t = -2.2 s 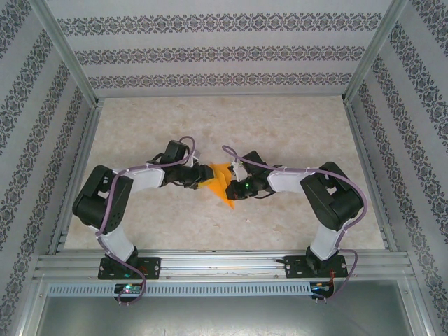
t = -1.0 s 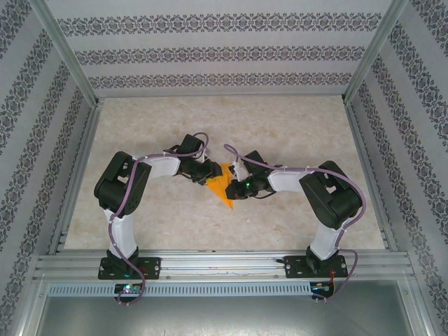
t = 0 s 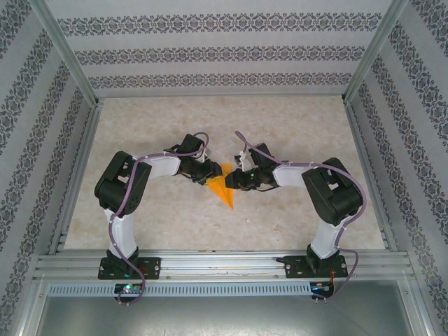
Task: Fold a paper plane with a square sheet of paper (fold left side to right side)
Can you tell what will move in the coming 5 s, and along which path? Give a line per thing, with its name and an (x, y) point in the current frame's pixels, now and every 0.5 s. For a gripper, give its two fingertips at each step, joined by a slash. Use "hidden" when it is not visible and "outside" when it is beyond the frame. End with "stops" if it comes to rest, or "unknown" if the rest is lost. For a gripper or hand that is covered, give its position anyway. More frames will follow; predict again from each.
robot's left gripper: (215, 180)/(222, 177) (215, 180)/(222, 177) (215, 181)/(222, 177) (215, 181)/(222, 177) (215, 181)/(222, 177) (215, 180)/(223, 176) (221, 172)/(222, 171) (227, 180)/(227, 180) stops

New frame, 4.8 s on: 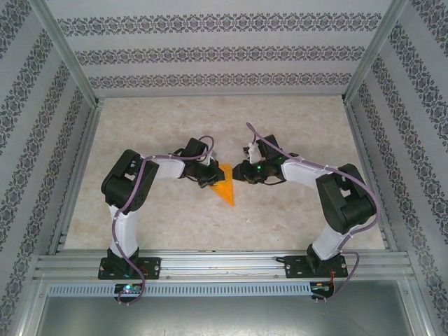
robot's right gripper: (232, 178)/(236, 179) (227, 193)/(227, 193) (228, 199)/(228, 199) (229, 203)/(229, 203) (230, 205)/(230, 205) (230, 206)/(230, 206) (230, 206)/(230, 206) (233, 210)/(233, 210) (231, 200)/(231, 200) (227, 190)/(227, 190) (230, 193)/(231, 193)

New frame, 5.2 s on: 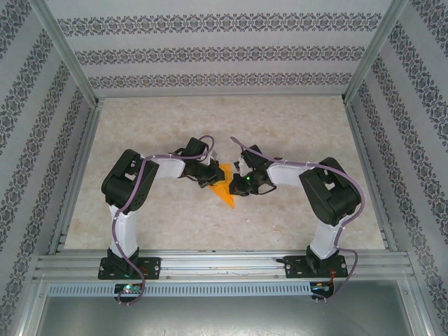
robot's left gripper: (225, 181)/(225, 181) (223, 178)/(223, 178) (219, 170)/(219, 170) (210, 158)/(210, 158) (202, 153)/(202, 152) (225, 170)/(225, 169) (223, 174)/(223, 173) stops
robot's right gripper: (231, 193)/(231, 193) (232, 192)/(232, 192) (231, 189)/(232, 189) (232, 189)/(232, 189) (232, 190)/(232, 190) (232, 190)/(232, 190) (232, 190)/(232, 190) (223, 180)/(223, 180) (223, 185)/(223, 185) (225, 186)/(225, 186) (227, 189)/(227, 189)

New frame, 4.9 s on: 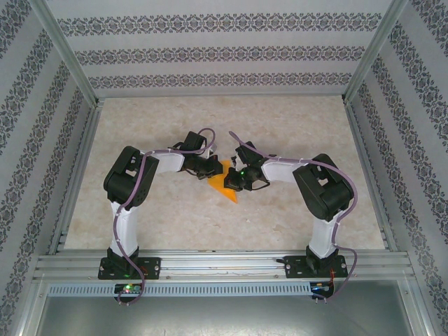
orange folded paper: (221, 178) (221, 178) (221, 178) (221, 178) (221, 178) (221, 178) (221, 178) (222, 175) (223, 158) (219, 131) (217, 130)
robot's left gripper: (223, 174)/(223, 174) (223, 174)/(223, 174) (223, 174)/(223, 174) (223, 174)/(223, 174) (223, 174)/(223, 174) (223, 174)/(223, 174) (219, 157)/(223, 155) (198, 159)/(204, 156) (187, 136)/(195, 133) (206, 130)/(210, 128) (211, 129)/(213, 129)
robot's right gripper: (226, 188)/(226, 188) (229, 193)/(229, 193) (232, 197)/(232, 197) (233, 201)/(233, 201) (237, 205)/(237, 205) (238, 190)/(244, 191) (229, 179)/(236, 180) (228, 177)/(229, 177) (235, 152)/(235, 152) (228, 134)/(228, 134) (222, 134)/(222, 134)

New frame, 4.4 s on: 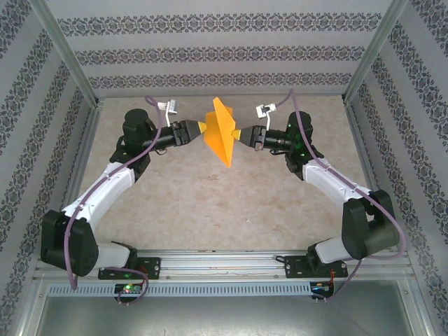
orange folded paper: (220, 131) (217, 130) (215, 130) (214, 128) (216, 128) (218, 130) (221, 131) (228, 143) (235, 155) (238, 164) (238, 167)
robot's left gripper: (202, 129)/(206, 127) (210, 130)/(212, 129) (211, 128)/(211, 128) (211, 125)/(211, 125) (213, 126)/(213, 126) (214, 127)/(214, 127) (196, 125)/(202, 125) (144, 126)/(165, 124) (120, 144)/(144, 136) (122, 146)/(146, 139) (126, 148)/(150, 141)
robot's right gripper: (232, 134)/(232, 134) (223, 134)/(223, 134) (223, 133)/(223, 133) (238, 135)/(241, 135) (221, 148)/(225, 149) (221, 140)/(221, 140) (228, 143)/(228, 143) (244, 152)/(244, 152) (243, 165)/(243, 165) (240, 172)/(240, 172) (238, 174)/(238, 174)

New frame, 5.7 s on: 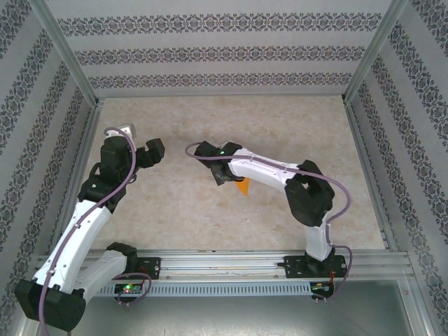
orange folded paper: (237, 168) (237, 168) (238, 168) (238, 168) (235, 171) (232, 176) (232, 181) (231, 183) (230, 186) (231, 188) (232, 190)
robot's left gripper: (136, 148)/(158, 143) (170, 158)/(183, 153) (206, 167)/(217, 162) (222, 164)/(231, 160) (229, 165)/(229, 164) (224, 167)/(224, 167) (224, 173)/(224, 173) (222, 175)/(222, 175) (221, 178)/(221, 178) (206, 178)/(214, 179) (228, 191)/(237, 198)
robot's right gripper: (227, 175)/(247, 166) (244, 157)/(269, 156) (266, 154)/(283, 164) (268, 153)/(283, 162) (264, 159)/(274, 165) (248, 166)/(257, 171) (236, 172)/(240, 175) (236, 168)/(239, 169) (238, 168)/(238, 168) (240, 170)/(240, 170) (243, 174)/(243, 174)

